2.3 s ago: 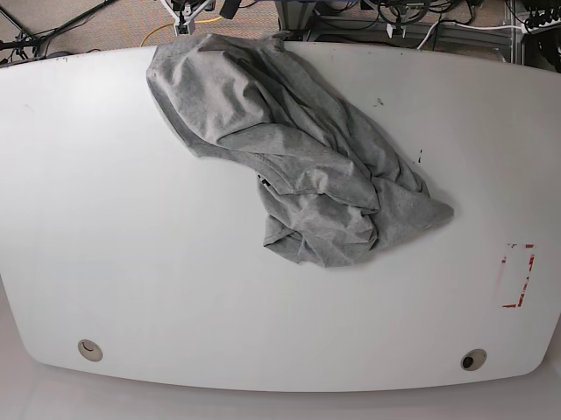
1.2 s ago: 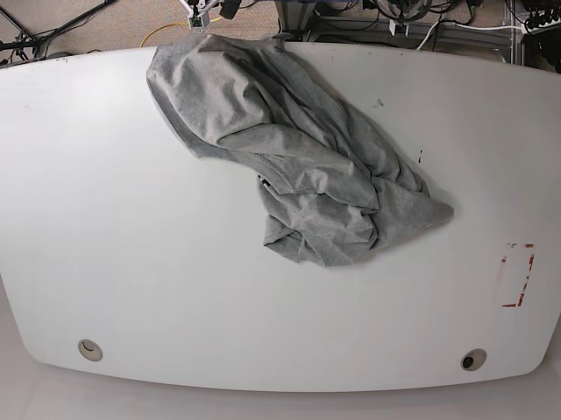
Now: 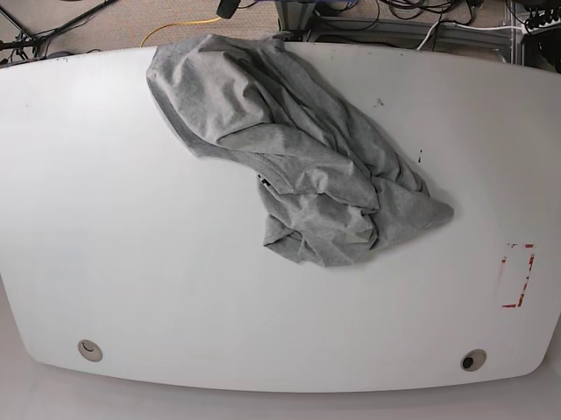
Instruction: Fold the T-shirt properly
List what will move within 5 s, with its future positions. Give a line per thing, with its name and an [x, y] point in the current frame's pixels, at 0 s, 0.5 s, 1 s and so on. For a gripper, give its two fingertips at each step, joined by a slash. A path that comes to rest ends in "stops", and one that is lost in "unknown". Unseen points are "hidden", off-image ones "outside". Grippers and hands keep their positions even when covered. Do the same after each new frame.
grey T-shirt: [300, 150] [300, 150] [300, 150] [300, 150] [300, 150] [300, 150] [300, 150] [300, 150] [299, 151] [287, 152] [262, 154]
robot's left gripper: outside [445, 19]/[400, 8] [450, 41]/[404, 31] [451, 52]/[404, 42] [451, 72]/[405, 63] [453, 104]/[406, 95] [455, 117]/[407, 108] [455, 119]/[407, 110] [452, 133]/[407, 131] [462, 171]/[419, 173] [439, 177]/[396, 175]
robot's right gripper: outside [174, 6]/[162, 7] [154, 79]/[142, 79] [176, 134]/[153, 139] [178, 158]/[153, 168] [180, 147]/[157, 156] [194, 142]/[171, 151] [205, 145]/[184, 155] [192, 150]/[190, 151] [152, 172]/[150, 173] [78, 191]/[75, 191]

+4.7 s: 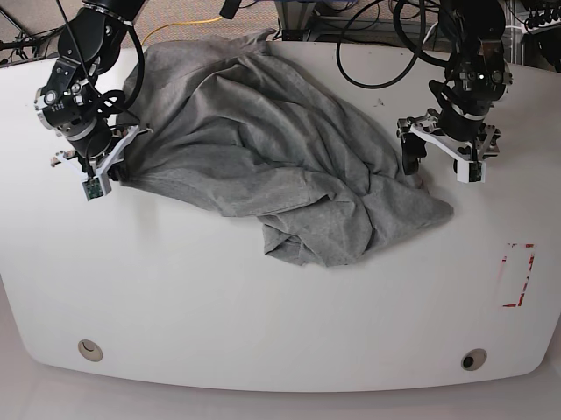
grey T-shirt: [276, 151] [255, 156] [245, 157] [245, 157] [241, 171] [237, 192] [240, 251] [261, 241] [267, 208] [277, 184] [285, 171]
robot's left gripper: [460, 179]/[416, 181] [437, 176]/[396, 175] [445, 179]/[405, 178] [438, 206]/[403, 206] [397, 211]/[395, 211] [434, 281]/[431, 280] [474, 341]/[472, 340] [452, 238]/[450, 237] [468, 148]/[466, 147] [481, 118]/[479, 117] [494, 106]/[468, 94]
robot's right gripper: [126, 180]/[123, 181] [81, 195]/[79, 196] [81, 193]/[79, 194] [82, 193]/[79, 193] [81, 191]/[79, 192] [68, 248]/[66, 248] [51, 286]/[49, 286] [73, 229]/[71, 229] [80, 186]/[78, 186] [83, 153]/[81, 153] [100, 153]/[72, 153]

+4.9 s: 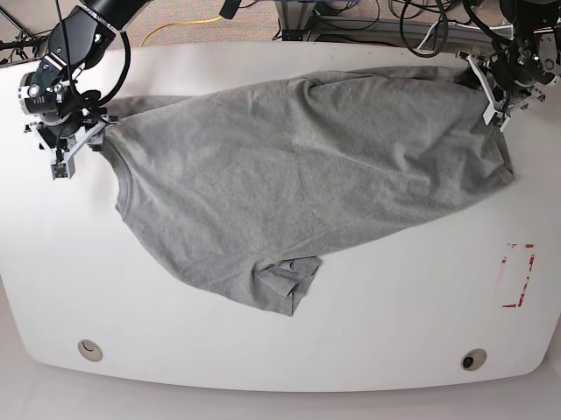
grey T-shirt: [285, 171] [287, 171] [288, 171] [288, 171] [288, 171] [288, 171] [288, 171] [289, 174] [297, 187] [297, 256] [295, 336]
robot's left gripper: [491, 106]/[470, 96] [520, 135]/[490, 126] [550, 157]/[519, 154] [546, 157]/[515, 154] [544, 165]/[515, 165] [551, 174]/[515, 185] [526, 182]/[490, 192] [506, 193]/[495, 196] [508, 234]/[506, 234] [544, 336]/[542, 336] outside
robot's right gripper: [95, 150]/[75, 150] [123, 187]/[79, 189] [150, 242]/[110, 245] [172, 262]/[136, 264] [197, 260]/[162, 262] [192, 256]/[186, 256] [190, 255]/[187, 255] [183, 252]/[181, 252] [156, 281]/[154, 281] [106, 364]/[104, 364] outside

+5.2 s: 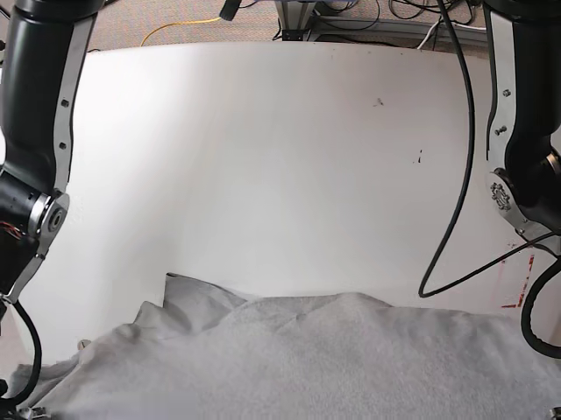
grey T-shirt: [294, 367] [285, 331] [278, 259] [275, 220] [275, 192] [277, 179] [280, 175] stops
robot's left gripper: outside [528, 357]/[526, 357] [506, 230]/[504, 230] [496, 156]/[495, 156] [496, 126]/[494, 126] [501, 128]/[478, 122] [503, 200]/[475, 193] [506, 209]/[477, 202] [505, 203]/[476, 196] [511, 219]/[482, 223] [480, 239]/[449, 248]
robot's right gripper: outside [50, 343]/[49, 344] [81, 236]/[79, 237] [82, 177]/[80, 178] [98, 115]/[96, 115] [113, 109]/[70, 110] [93, 195]/[57, 193] [103, 237]/[73, 230] [116, 244]/[90, 235] [128, 244]/[118, 241] [128, 244]/[120, 242]

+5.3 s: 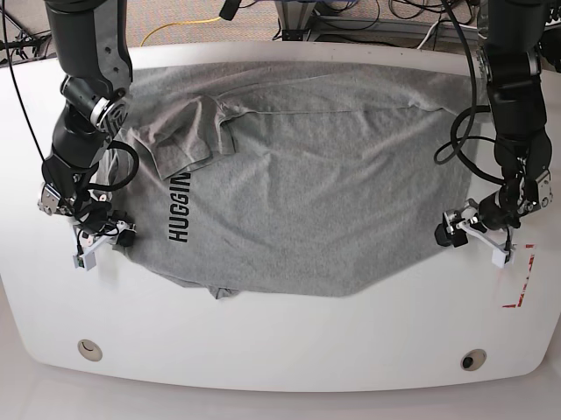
grey T-shirt: [280, 173] [281, 174] [282, 177] [284, 208] [288, 308] [287, 353] [280, 322] [273, 227] [275, 192] [281, 173] [282, 170]
robot's left gripper: [476, 239]/[446, 250] [437, 246]/[417, 252] [429, 250]/[428, 250] [453, 290]/[452, 290] [492, 375]/[490, 374] outside [510, 353]/[509, 353] [485, 210]/[484, 209] [480, 151]/[479, 151] [483, 113]/[472, 110] [506, 120]/[479, 112]
robot's right gripper: [128, 244]/[121, 242] [128, 244]/[121, 242] [124, 242]/[122, 241] [103, 274]/[100, 274] [71, 364]/[68, 364] outside [48, 317]/[45, 317] [76, 197]/[73, 197] [92, 148]/[90, 148] [110, 120]/[90, 124] [125, 123]/[88, 137]

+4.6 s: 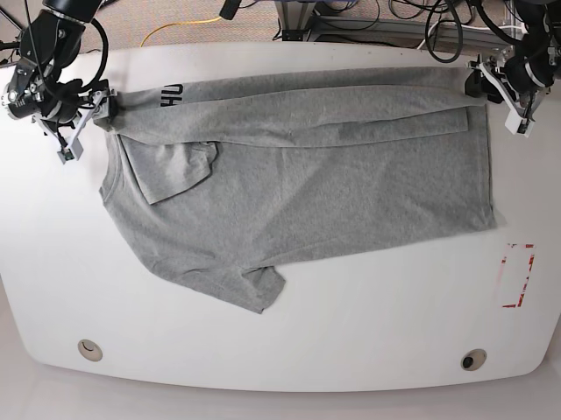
grey T-shirt: [282, 170] [282, 170] [282, 170] [284, 172] [287, 177] [291, 180] [298, 175] stops
robot's left gripper: [488, 109]/[471, 104] [511, 129]/[485, 121] [472, 140]/[447, 132] [464, 122]/[438, 115] [482, 130]/[456, 118] [490, 130]/[464, 117] [499, 144]/[472, 128] [498, 144]/[471, 128] [493, 130]/[467, 116] [491, 123]/[465, 109] [491, 123]/[465, 109]
robot's right gripper: [112, 116]/[84, 123] [124, 123]/[88, 136] [123, 124]/[91, 136] [150, 110]/[136, 115] [116, 105]/[103, 108] [92, 113]/[79, 118] [110, 129]/[95, 135] [158, 177]/[143, 182] [178, 197]/[151, 207] [183, 186]/[158, 194] [187, 193]/[176, 196]

